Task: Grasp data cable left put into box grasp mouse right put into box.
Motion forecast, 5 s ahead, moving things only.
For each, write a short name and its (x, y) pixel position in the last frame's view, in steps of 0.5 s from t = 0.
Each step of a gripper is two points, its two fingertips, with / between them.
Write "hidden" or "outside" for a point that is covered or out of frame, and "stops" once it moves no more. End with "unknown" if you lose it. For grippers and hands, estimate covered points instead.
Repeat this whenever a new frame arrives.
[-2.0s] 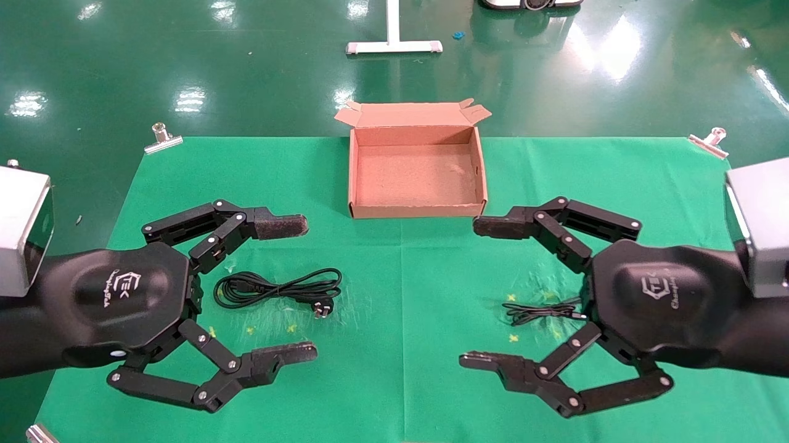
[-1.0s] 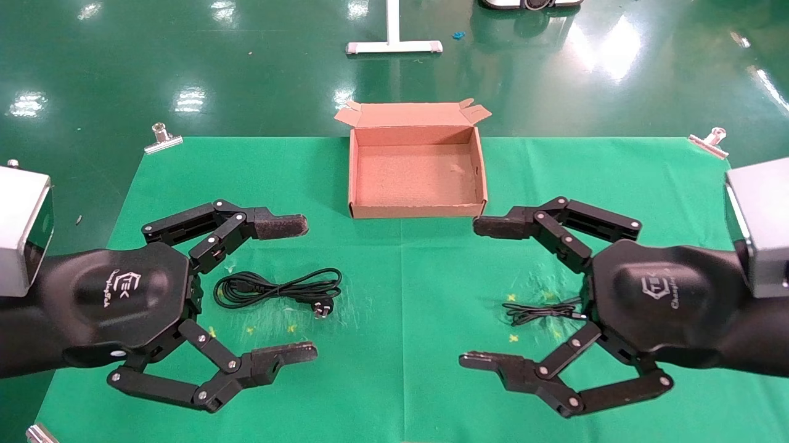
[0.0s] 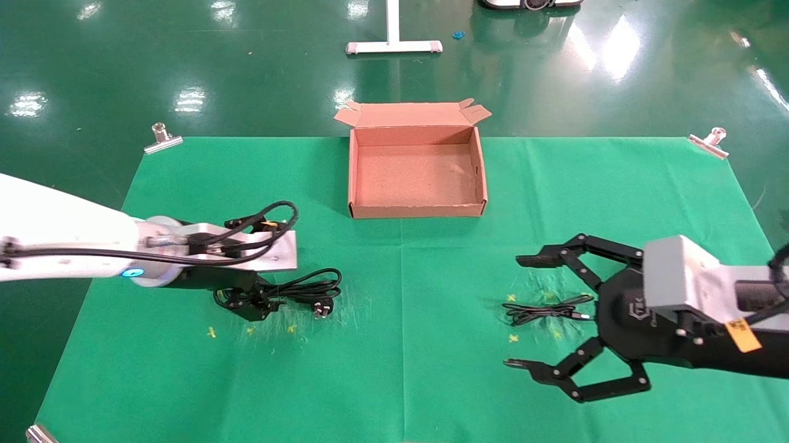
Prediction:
black coiled power cable: (279, 290) (279, 290) (279, 290) (279, 290) (279, 290) (279, 290) (279, 287) (283, 272) (298, 257) (378, 168) (415, 163)
black wired mouse: (613, 293) (613, 293) (613, 293) (613, 293) (613, 293) (613, 293) (613, 293) (613, 293) (613, 287) (630, 248) (640, 191)
robot's left gripper: (276, 310)/(278, 259) (279, 301)/(279, 252) (281, 298)/(281, 250) (280, 298)/(280, 250) (280, 298)/(280, 250) (280, 297)/(280, 251) (282, 294)/(282, 255) (284, 284)/(284, 264) (303, 252)/(303, 245) (388, 166)/(387, 159) (408, 159)/(407, 151)
robot's right gripper: (521, 353)/(529, 276) (530, 353)/(539, 277) (533, 351)/(542, 278) (555, 352)/(565, 294) (538, 334)/(549, 286) (534, 326)/(545, 279) (533, 323)/(542, 284) (531, 314)/(537, 293) (542, 280)/(544, 274) (589, 204)/(590, 202) (650, 126)/(652, 123)

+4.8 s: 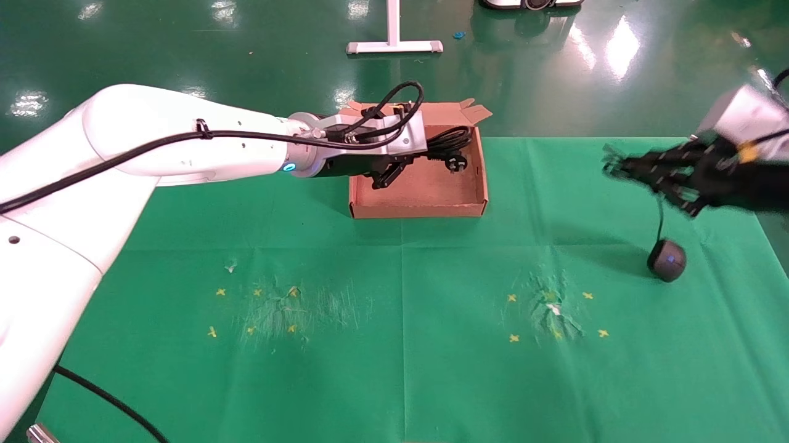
black coiled power cable: (418, 148) (412, 187) stops
black wired mouse: (657, 226) (615, 139) (524, 114) (394, 156) (399, 170) (402, 181) stops
robot's left gripper: (409, 161)/(408, 154) (374, 141)/(372, 127) (242, 126)/(230, 93) (230, 136)/(210, 87) (228, 138)/(206, 86) (229, 139)/(208, 86) (229, 139)/(208, 86) (229, 139)/(208, 86) (246, 169)/(225, 120) (287, 233)/(268, 184) (318, 278)/(301, 223)
robot's right gripper: (632, 162)/(634, 159) (633, 74)/(635, 71) (508, 50)/(509, 47) (411, 94)/(413, 91) (428, 115)/(429, 112) (426, 121)/(432, 109) (427, 154)/(445, 123) (436, 193)/(461, 144) (453, 248)/(475, 181) (478, 330)/(488, 235) (483, 344)/(490, 244)

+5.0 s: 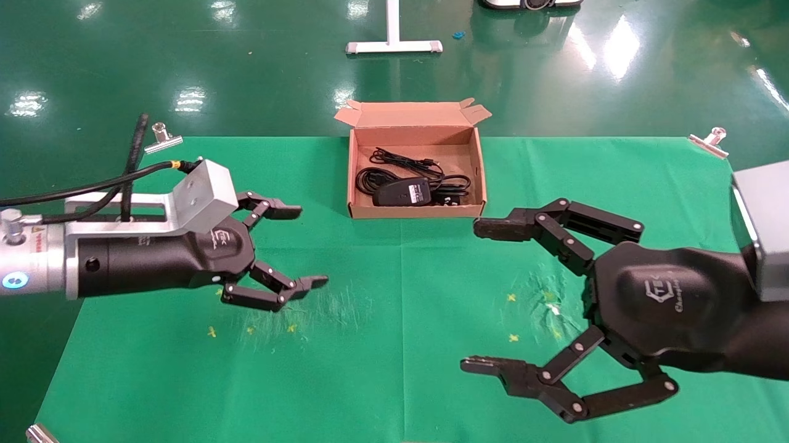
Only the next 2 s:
robot's left gripper: (318, 278)/(301, 223) (326, 315)/(313, 240) (297, 347)/(292, 242) stops

